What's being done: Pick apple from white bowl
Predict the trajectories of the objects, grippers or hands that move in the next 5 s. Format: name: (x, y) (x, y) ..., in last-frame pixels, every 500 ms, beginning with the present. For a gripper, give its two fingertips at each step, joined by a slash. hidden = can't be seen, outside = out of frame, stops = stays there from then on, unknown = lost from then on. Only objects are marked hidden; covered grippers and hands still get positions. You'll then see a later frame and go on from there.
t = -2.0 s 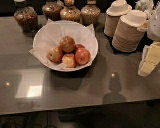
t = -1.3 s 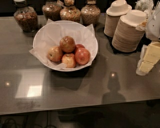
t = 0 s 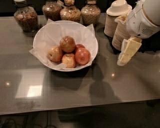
robot gripper: (120, 64)/(116, 20) (113, 62)/(110, 20) (107, 62)/(105, 23) (103, 62)/(99, 27) (98, 64)/(94, 32) (94, 65)/(90, 34) (89, 64)/(87, 36) (89, 63)/(87, 35) (92, 65)/(88, 32) (91, 66)/(87, 32) (86, 66)/(83, 36)

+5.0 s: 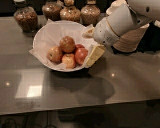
robot gripper: (86, 66)/(83, 36) (81, 59)/(80, 43) (80, 53)/(80, 48) (82, 61)/(81, 41) (82, 62)/(81, 40) (83, 61)/(82, 41) (85, 61)/(84, 41) (85, 61)/(85, 43) (85, 61)/(84, 44) (85, 60)/(84, 46) (85, 60)/(84, 46)

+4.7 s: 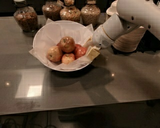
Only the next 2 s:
red apple: (82, 55) (83, 54) (88, 47) (90, 39) (84, 35)
robot gripper: (86, 60)/(84, 47) (85, 60)/(84, 46) (89, 54)/(89, 39) (92, 47)/(91, 30) (87, 44)/(84, 26)

